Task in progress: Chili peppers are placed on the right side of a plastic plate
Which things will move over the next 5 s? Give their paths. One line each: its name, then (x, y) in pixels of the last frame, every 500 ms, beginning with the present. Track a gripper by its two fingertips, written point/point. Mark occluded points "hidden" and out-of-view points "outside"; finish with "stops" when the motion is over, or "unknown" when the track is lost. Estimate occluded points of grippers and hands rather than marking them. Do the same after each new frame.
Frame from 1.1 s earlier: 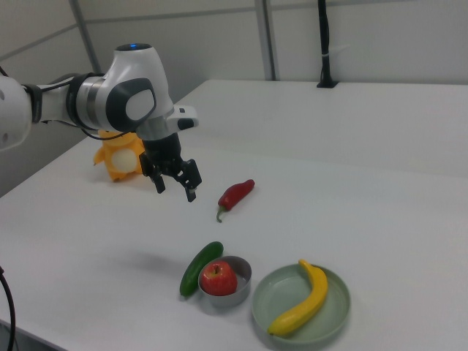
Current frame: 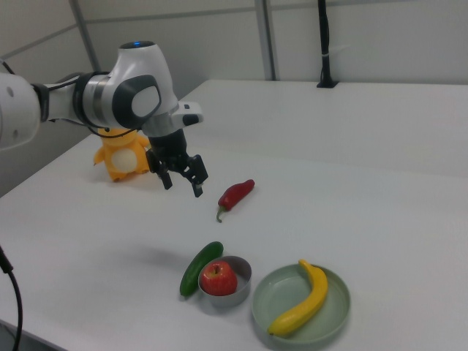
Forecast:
red chili pepper: (235, 197) (235, 197) (235, 197) (239, 197) (242, 198) (245, 188) (247, 177) (273, 196) (303, 222) (342, 267) (360, 296)
gripper: (199, 195)/(172, 188) (216, 193)/(193, 184) (237, 194)/(219, 182) (241, 205)/(223, 196) (240, 206)/(228, 201) (240, 199)/(231, 195) (245, 183)/(235, 180) (249, 194)/(237, 193) (301, 226)/(284, 226) (356, 279)/(334, 279) (375, 308)/(354, 308)

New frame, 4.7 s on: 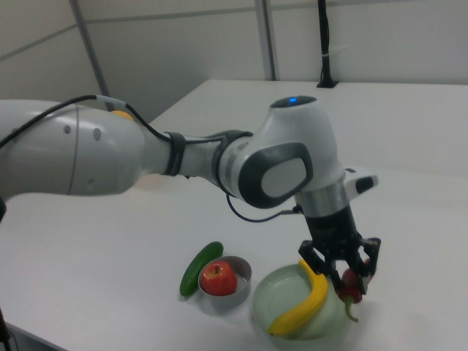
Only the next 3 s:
red chili pepper: (355, 283) (362, 303) (370, 322) stops
gripper: (365, 291)/(342, 291) (378, 309)/(356, 309) (388, 306)/(346, 306) (378, 278)/(336, 275) (311, 219)/(280, 209) (229, 182)/(202, 172) (195, 184)/(168, 176)

